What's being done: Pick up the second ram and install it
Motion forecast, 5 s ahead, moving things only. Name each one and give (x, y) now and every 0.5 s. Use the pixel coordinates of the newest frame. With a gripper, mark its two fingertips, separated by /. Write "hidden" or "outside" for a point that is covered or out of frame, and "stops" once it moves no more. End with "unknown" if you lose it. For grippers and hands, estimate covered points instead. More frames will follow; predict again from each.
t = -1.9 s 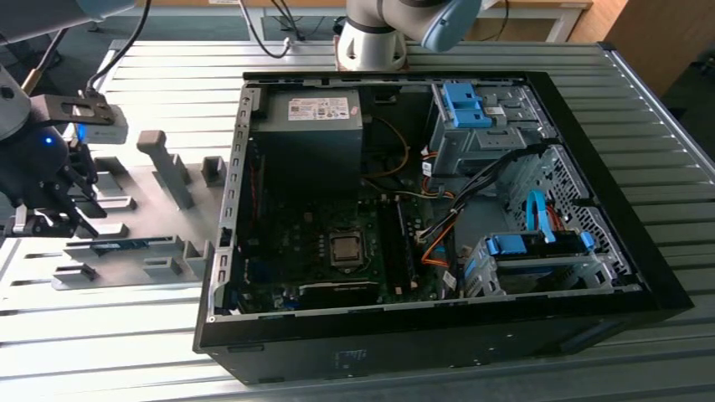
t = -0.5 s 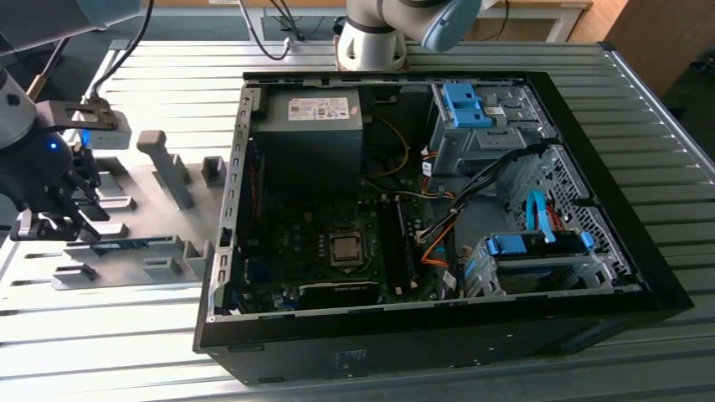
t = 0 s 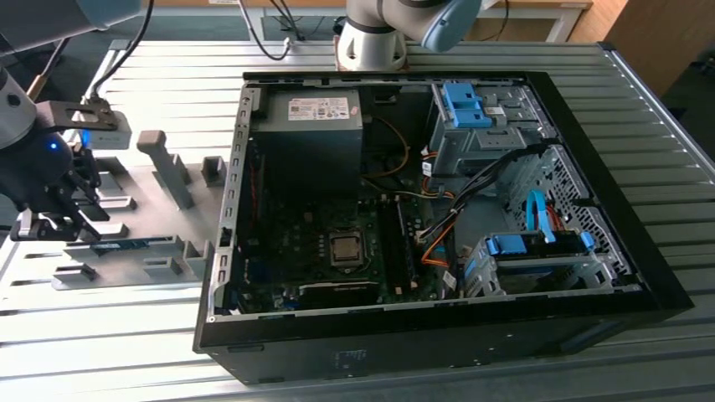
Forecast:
gripper: (98, 222)/(91, 240) (99, 222)/(91, 240) (100, 223)/(92, 242) (102, 226)/(95, 244) (103, 227)/(97, 246) (106, 229)/(99, 247) (108, 231)/(102, 249) (111, 234)/(104, 252) stops

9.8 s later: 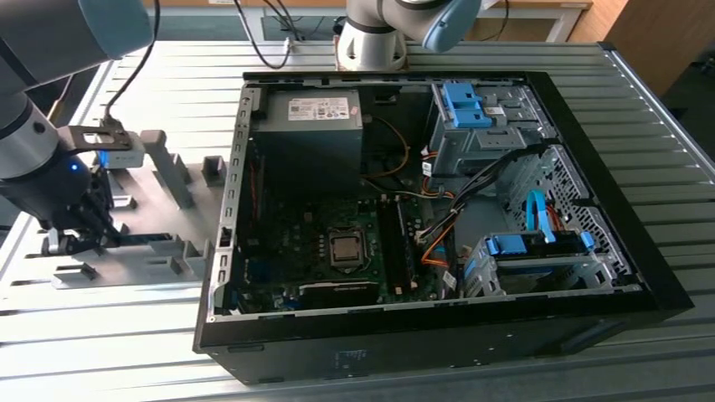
gripper: (111, 243)/(110, 245) (109, 241)/(109, 243) (109, 240)/(108, 243) (108, 240)/(107, 242) (107, 239)/(106, 241) (106, 237)/(105, 240) (104, 236)/(103, 238) stops

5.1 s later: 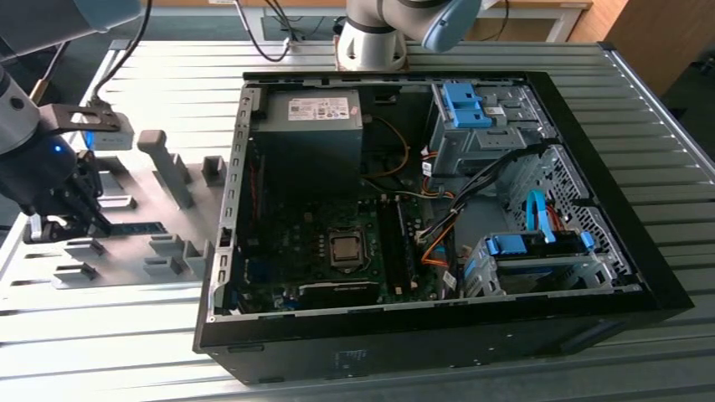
green RAM stick: (109, 230) (108, 229) (107, 227) (105, 225) (103, 224) (102, 222) (101, 221) (100, 219) (98, 217) stops
gripper: (101, 232)/(100, 235) (100, 231)/(99, 234) (98, 230)/(97, 232) (97, 228)/(96, 231) (96, 227)/(95, 230) (94, 225)/(93, 228) (93, 224)/(92, 227) (92, 223)/(91, 226) (90, 221)/(89, 224) stops

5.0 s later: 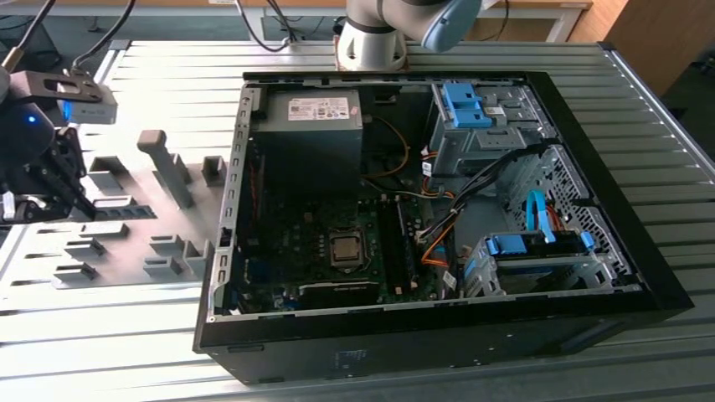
green RAM stick: (95, 213) (93, 211) (91, 208) (88, 204) (83, 199) (80, 194) (76, 189) (71, 185) (67, 180) (61, 173) (57, 168)
gripper: (86, 217)/(85, 220) (84, 215)/(83, 218) (81, 212)/(80, 215) (77, 208)/(76, 211) (72, 203)/(71, 206) (68, 199)/(67, 202) (64, 194)/(62, 197) (59, 190)/(57, 193) (54, 185)/(52, 188) (48, 178)/(46, 181) (42, 173)/(40, 176)

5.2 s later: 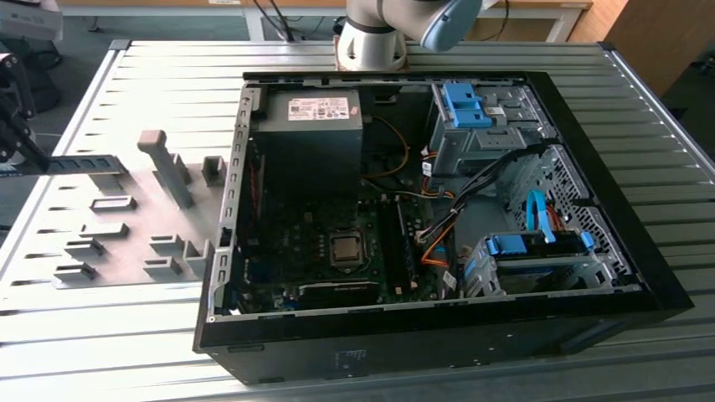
green RAM stick: (55, 165) (48, 160) (41, 154) (36, 146) (29, 137) (27, 135) (27, 134) (30, 134) (35, 134) (40, 133) (44, 133)
gripper: (40, 170)/(38, 174) (35, 165)/(33, 168) (29, 159)/(27, 163) (22, 153)/(21, 156) (14, 144)/(12, 147) (10, 140)/(8, 144) (11, 140)/(9, 144) (15, 140)/(13, 144) (20, 140)/(18, 143) (25, 140)/(23, 143) (31, 140)/(29, 143)

